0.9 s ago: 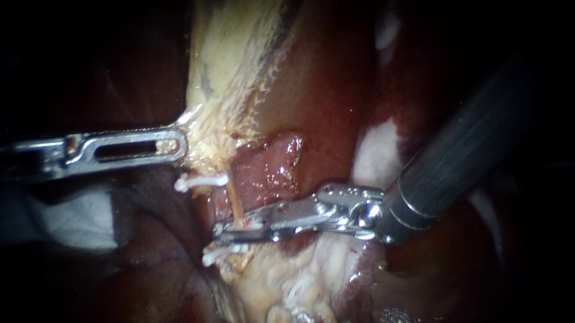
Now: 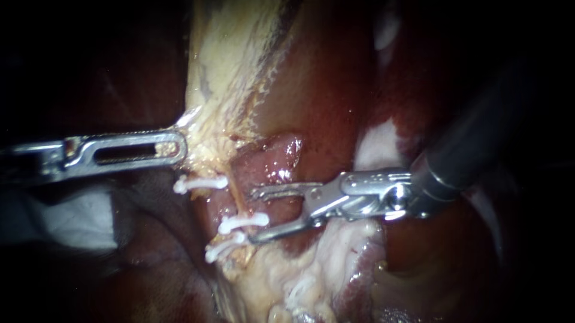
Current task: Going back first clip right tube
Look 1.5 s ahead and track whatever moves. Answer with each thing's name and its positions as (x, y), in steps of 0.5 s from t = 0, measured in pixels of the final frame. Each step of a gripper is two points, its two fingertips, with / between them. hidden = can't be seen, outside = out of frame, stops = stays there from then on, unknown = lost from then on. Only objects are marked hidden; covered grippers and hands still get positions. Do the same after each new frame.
yellowish gallbladder: (234, 76) (233, 76) (251, 76) (263, 76)
white surgical clip: (200, 184) (199, 183) (243, 186) (263, 185)
white surgical clip: (243, 223) (243, 222) (264, 221) (275, 219)
white surgical clip: (226, 246) (227, 245) (245, 243) (253, 241)
left gripper: (186, 145)/(184, 150) (185, 144)/(183, 149) (228, 153)/(226, 158) (255, 153)/(253, 158)
right gripper: (252, 194)/(249, 240) (328, 174)/(333, 226) (347, 173)/(351, 228) (350, 171)/(355, 227)

